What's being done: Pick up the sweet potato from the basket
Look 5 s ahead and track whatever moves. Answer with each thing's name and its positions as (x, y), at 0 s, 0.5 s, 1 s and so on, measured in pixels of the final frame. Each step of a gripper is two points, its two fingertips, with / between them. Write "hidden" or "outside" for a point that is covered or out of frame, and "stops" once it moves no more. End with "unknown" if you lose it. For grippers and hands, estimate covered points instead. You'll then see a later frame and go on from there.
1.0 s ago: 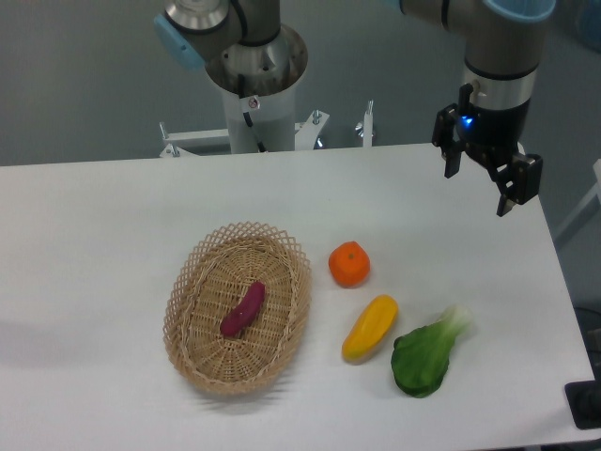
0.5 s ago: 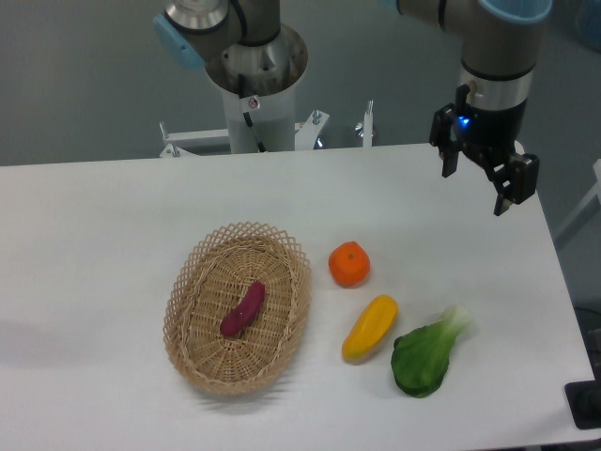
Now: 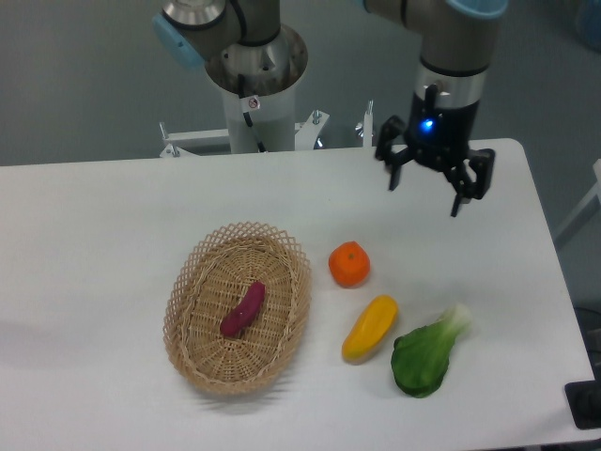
purple sweet potato: (243, 309) (243, 309) (243, 309) (243, 309) (243, 309) (243, 309) (242, 312) (301, 313) (377, 293) (459, 252) (486, 233)
gripper: (453, 212)/(397, 187) (370, 240)/(312, 222) (306, 287)/(256, 261) (266, 318)/(221, 290) (267, 321)/(226, 296) (263, 321)/(229, 300) (251, 318)/(243, 312) (283, 326)/(274, 321) (391, 298)/(381, 293) (476, 252)/(465, 247) (497, 238)/(486, 233)

